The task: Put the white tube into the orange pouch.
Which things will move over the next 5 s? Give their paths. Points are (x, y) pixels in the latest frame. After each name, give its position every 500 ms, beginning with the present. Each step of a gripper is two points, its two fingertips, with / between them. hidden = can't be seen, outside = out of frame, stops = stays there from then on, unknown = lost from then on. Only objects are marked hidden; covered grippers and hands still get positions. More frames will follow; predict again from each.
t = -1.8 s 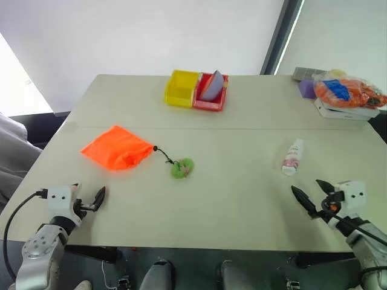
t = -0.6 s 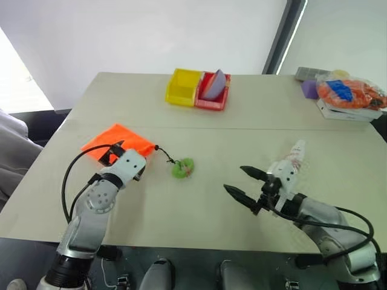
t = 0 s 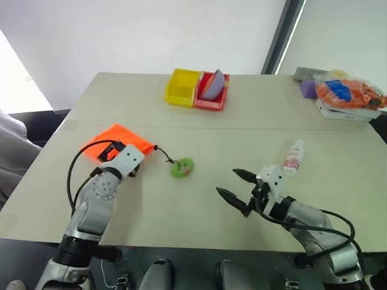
orange drawstring pouch: (117, 149) (116, 147) (115, 147) (125, 150) (136, 152) (135, 155) (135, 156) (135, 156) (136, 153) (144, 157) (151, 165)
white tube with pink label: (293, 158) (293, 158) (293, 158) (292, 157) (291, 157) (291, 155) (289, 153) (243, 163) (201, 172) (177, 172) (161, 174)
left gripper: (120, 149)/(134, 159) (122, 153)/(133, 158) (118, 152)/(122, 155) (136, 155)/(141, 157) (155, 158)/(159, 160) (151, 158)/(155, 161) (148, 157)/(151, 159) (149, 155)/(152, 158) (152, 154)/(156, 156) (164, 159)/(168, 160) (175, 167)/(178, 170)
right gripper: (216, 187)/(232, 170) (215, 188)/(232, 171) (215, 189)/(232, 172) (245, 176)/(264, 167) (275, 164)/(295, 162) (281, 162)/(299, 160) (282, 161)/(297, 159) (241, 172)/(254, 166) (203, 182)/(212, 172) (181, 182)/(188, 172) (167, 179)/(172, 170)

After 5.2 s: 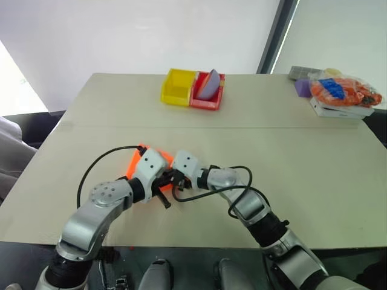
orange drawstring pouch: (152, 168) (152, 170) (153, 172) (154, 172) (155, 173) (159, 173) (155, 173) stops
green fuzzy ring: hidden hidden (192, 175) (192, 175) (193, 175) (218, 155) (220, 138) (216, 131) (217, 132) (222, 136) (224, 140)
left gripper: (177, 171)/(180, 173) (167, 173)/(172, 179) (154, 178)/(160, 185) (145, 176)/(156, 193) (148, 170)/(160, 186) (157, 163)/(169, 180) (162, 148)/(176, 164) (169, 150)/(178, 166) (183, 155)/(189, 172) (189, 158)/(193, 173) (190, 160)/(193, 173)
right gripper: (160, 179)/(165, 171) (173, 182)/(181, 167) (194, 180)/(207, 162) (197, 163)/(213, 150) (190, 173)/(204, 161) (224, 155)/(227, 151) (226, 136)/(229, 133) (222, 129)/(225, 126) (223, 130)/(226, 127) (228, 134)/(231, 131) (229, 138)/(232, 135)

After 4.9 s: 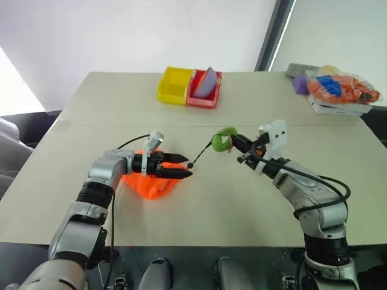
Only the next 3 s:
green fuzzy ring: (224, 140) (222, 140) (222, 140) (223, 140) (228, 140) (238, 143) (235, 152)
left gripper: (189, 159)/(193, 173) (193, 163)/(196, 172) (193, 166)/(196, 173) (191, 170)/(193, 173) (184, 175)/(185, 178) (176, 179)/(178, 186) (170, 169)/(175, 185)
right gripper: (230, 138)/(233, 135) (228, 138)/(231, 135) (228, 138)/(231, 135) (228, 138)/(231, 135) (233, 137)/(236, 134) (242, 141)/(245, 138) (238, 150)/(242, 148)

